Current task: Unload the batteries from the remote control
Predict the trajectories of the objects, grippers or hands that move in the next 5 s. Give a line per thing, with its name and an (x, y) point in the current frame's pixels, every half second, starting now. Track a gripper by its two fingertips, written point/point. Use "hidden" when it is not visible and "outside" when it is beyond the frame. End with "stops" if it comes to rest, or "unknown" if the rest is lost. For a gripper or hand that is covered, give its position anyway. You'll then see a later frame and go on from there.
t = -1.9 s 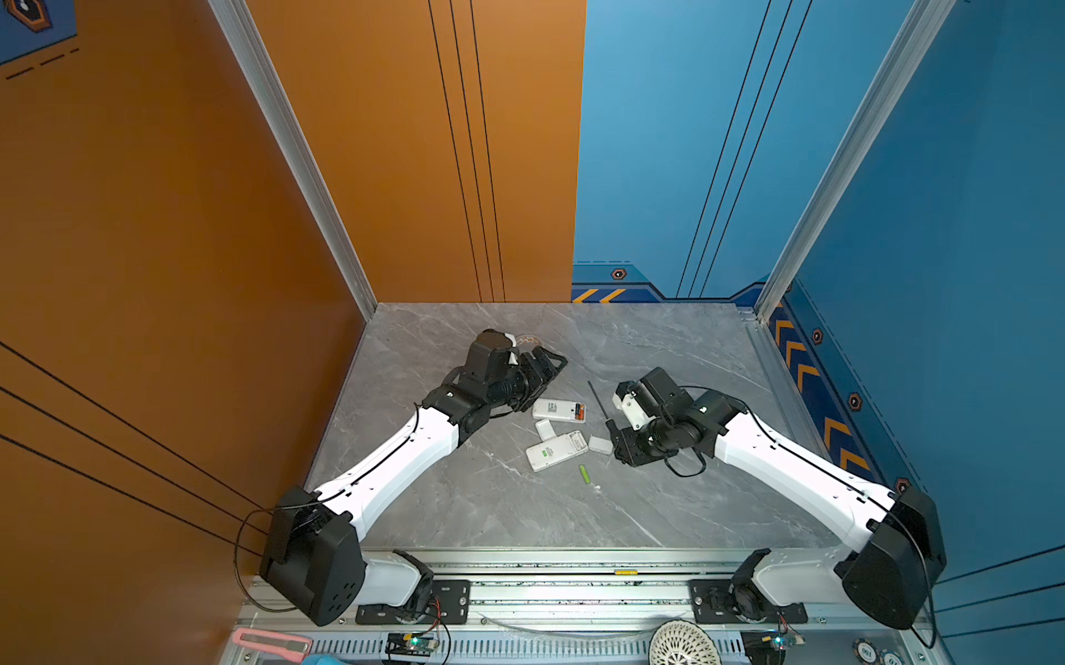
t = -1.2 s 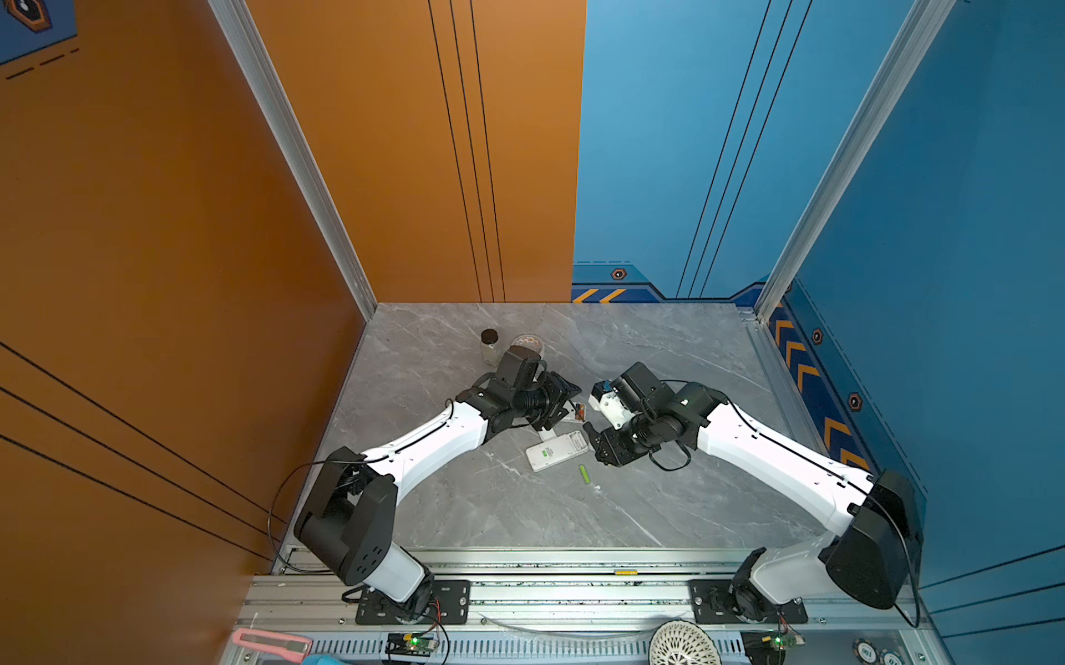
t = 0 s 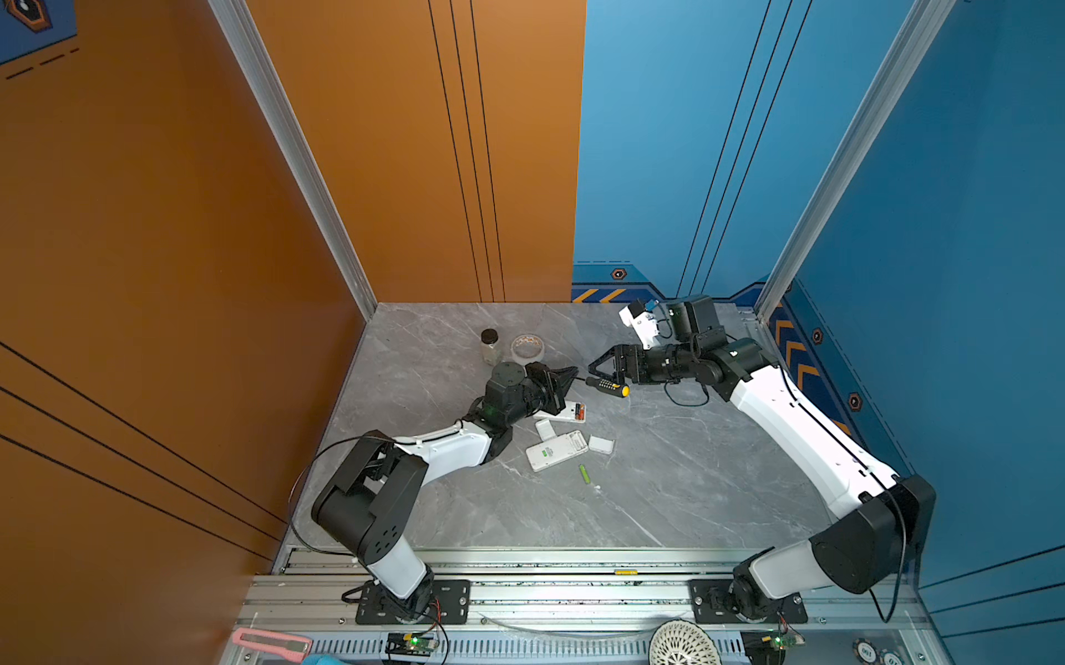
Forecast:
black and yellow screwdriver: (601, 384) (597, 386) (599, 384) (598, 382) (601, 382) (610, 387) (622, 387) (624, 389) (625, 391) (633, 398) (640, 404)
robot's left gripper: (577, 370)/(576, 368) (574, 370)/(573, 368) (572, 370)/(571, 368) (570, 370)/(570, 368) (572, 374)/(566, 355) (494, 372)/(493, 331) (513, 377)/(545, 385) (534, 399)/(548, 425) (547, 396)/(557, 423) (549, 399)/(556, 419) (560, 405)/(566, 419)
robot's right gripper: (590, 369)/(614, 370) (578, 398)/(605, 391) (581, 394)/(603, 389) (580, 388)/(594, 386) (582, 387)/(591, 386) (610, 394)/(620, 395) (621, 390)/(631, 392) (615, 392)/(625, 395) (618, 398)/(628, 401) (629, 403)/(639, 406) (627, 410)/(637, 414)

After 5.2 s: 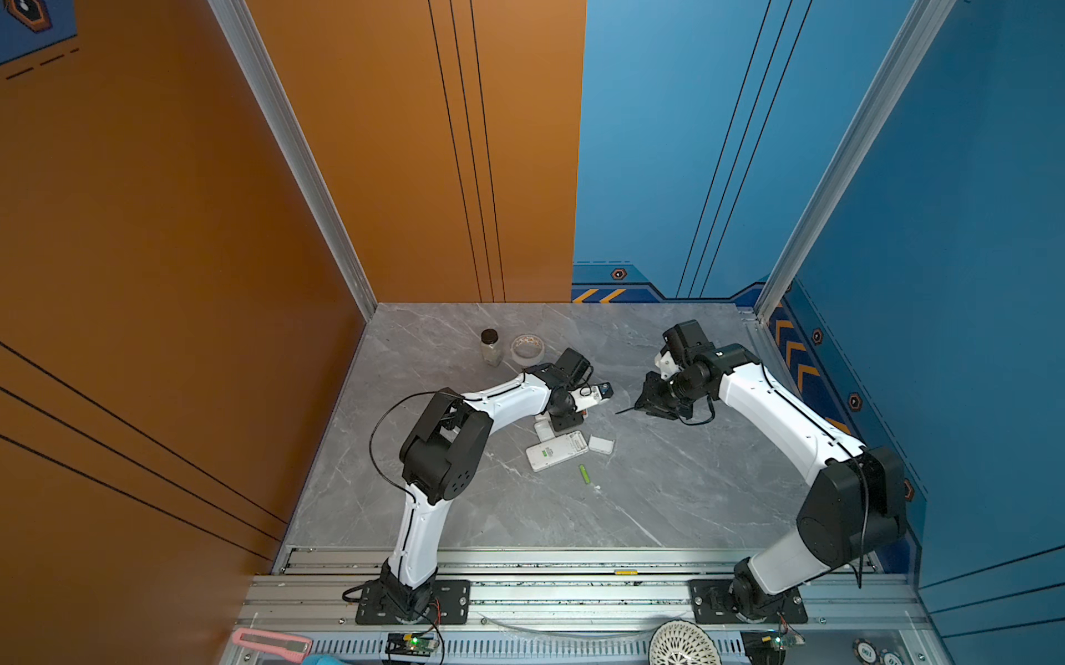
white remote control: (559, 411) (560, 411) (561, 410) (564, 410) (585, 416) (591, 417) stops
red battery: hidden hidden (581, 407) (584, 405) hidden (609, 407) stops
green battery: (584, 474) (584, 474) (584, 474) (584, 474) (582, 493) (576, 513) (570, 526) stops
white battery cover: (546, 429) (546, 430) (546, 431) (547, 432) (582, 438) (600, 441) stops
robot's left gripper: (569, 408)/(574, 423) (545, 394)/(559, 421) (542, 398)/(553, 424) (549, 404)/(555, 421) (587, 410)/(593, 427) (586, 409)/(595, 430) (566, 405)/(579, 430) (575, 416)/(583, 433) stops

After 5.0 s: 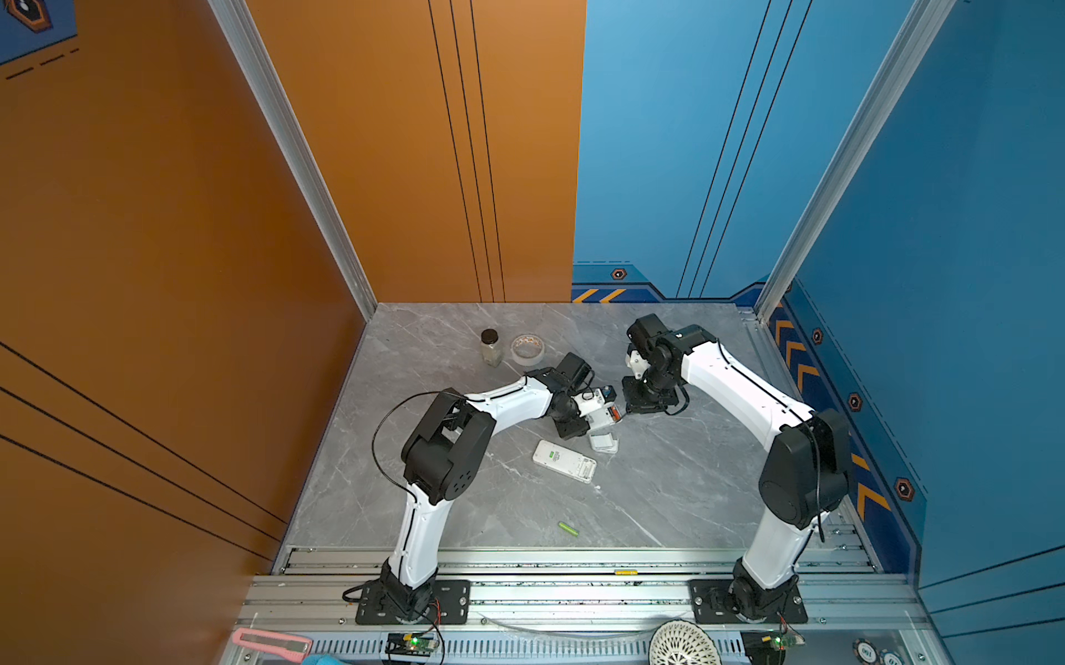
black and yellow screwdriver: (631, 406) (631, 405) (631, 404) (630, 405) (630, 406) (635, 414) (636, 424) (630, 429) (635, 425) stops
robot's right gripper: (629, 412)/(639, 411) (628, 410)/(638, 410) (628, 410)/(638, 409) (628, 410)/(638, 409) (628, 413)/(638, 412) (630, 420)/(641, 420) (632, 434)/(641, 435) (628, 439)/(637, 439) (631, 437)/(640, 437) (636, 434)/(645, 435) (633, 425)/(642, 426)

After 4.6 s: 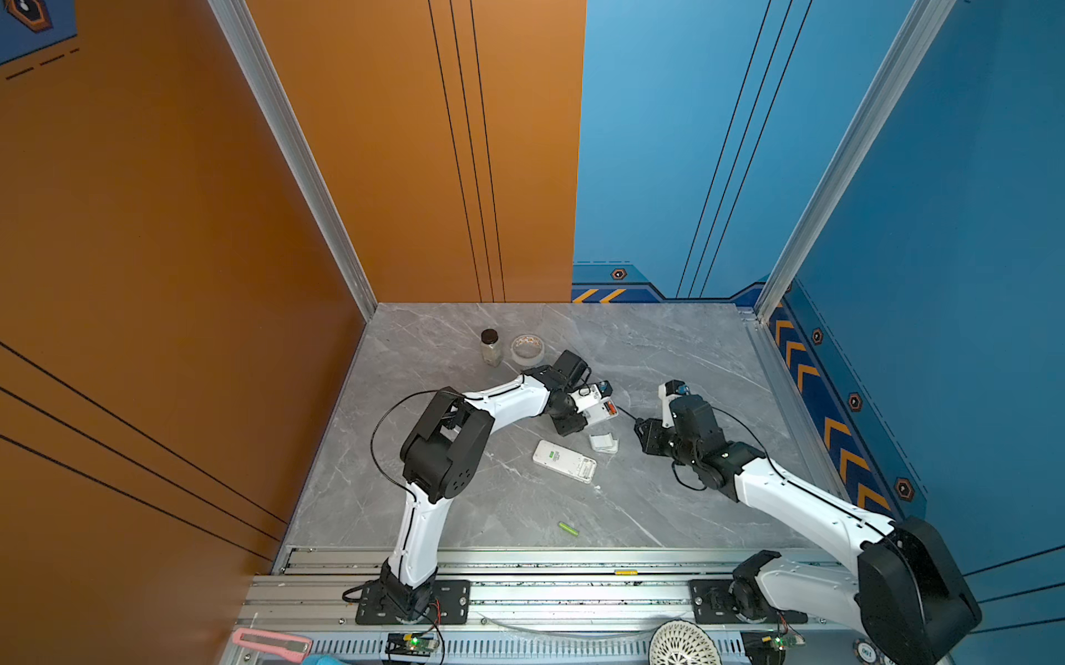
robot's right gripper: (636, 428)/(645, 430) (633, 428)/(643, 428) (640, 421)/(650, 421) (639, 420)/(649, 419) (637, 417)/(647, 417) (633, 418)/(643, 418) (629, 423)/(640, 422) (624, 430)/(633, 429) (622, 427)/(632, 426) (626, 419)/(635, 418) (626, 409)/(636, 408)

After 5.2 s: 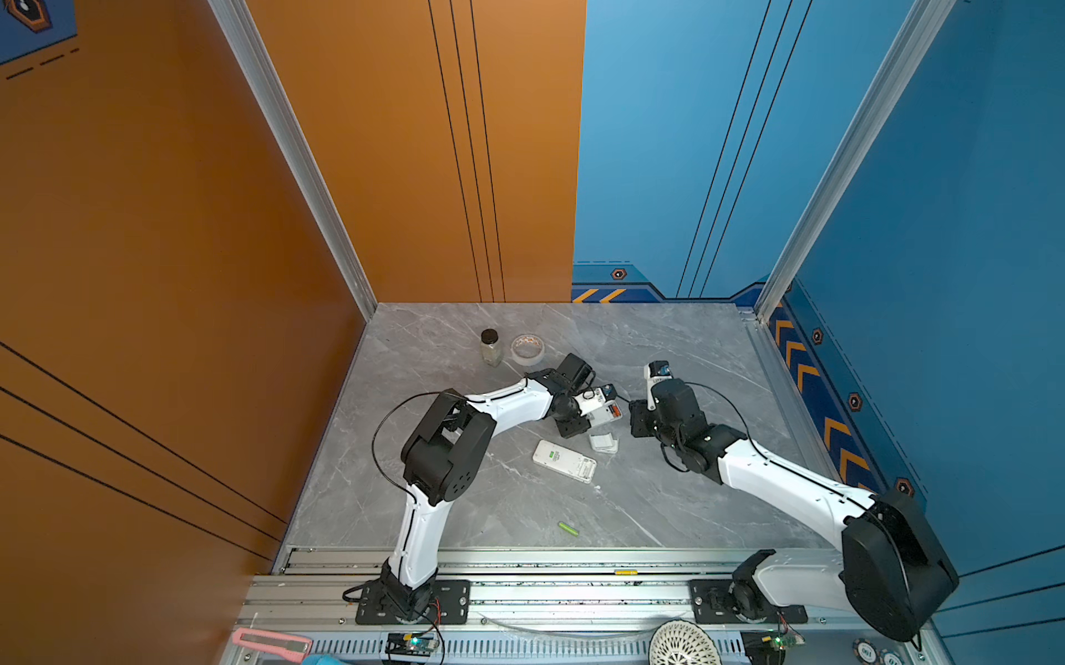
red battery: (614, 411) (616, 411) (616, 412) (616, 412) (616, 412) (615, 412) (612, 408) (601, 394) stops

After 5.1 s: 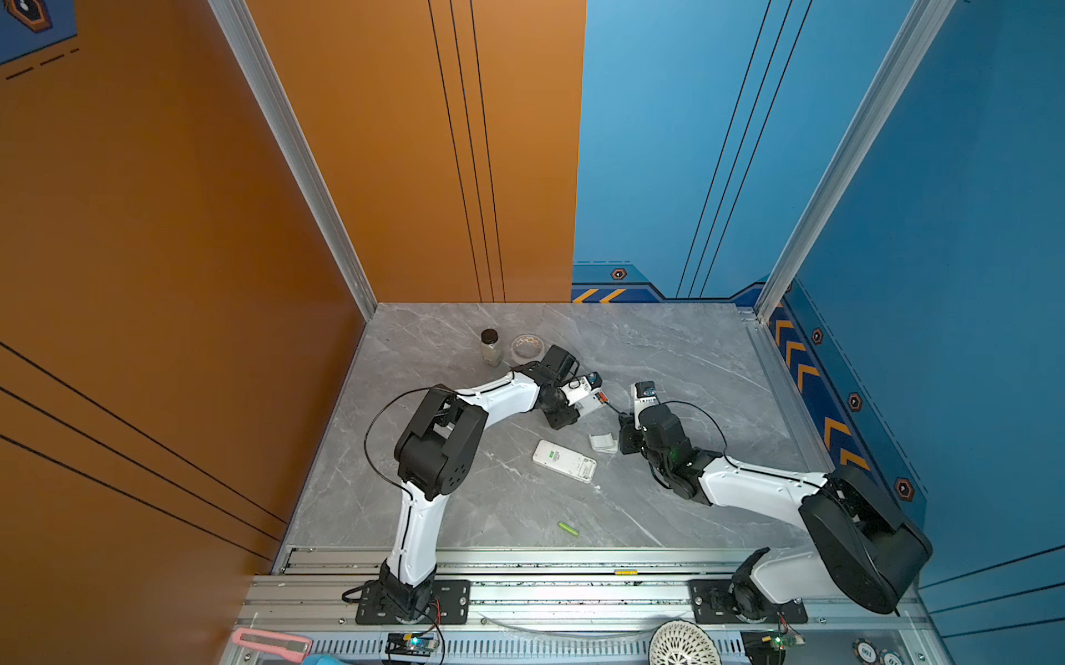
black and yellow screwdriver: (624, 419) (624, 419) (624, 417) (624, 407) (639, 400) (656, 396) (664, 381) (657, 382) (644, 400) (647, 417) (646, 417)
red battery: (602, 397) (602, 397) (602, 397) (608, 397) (621, 391) (628, 385) stops
robot's right gripper: (621, 416)/(630, 415) (620, 416)/(630, 415) (621, 416)/(630, 414) (622, 404)/(632, 403) (631, 396)/(641, 395) (645, 392)/(654, 393) (654, 389)/(663, 391) (656, 368)/(666, 371) (634, 401)/(643, 401) (639, 421)/(648, 419) (634, 417)/(644, 416)

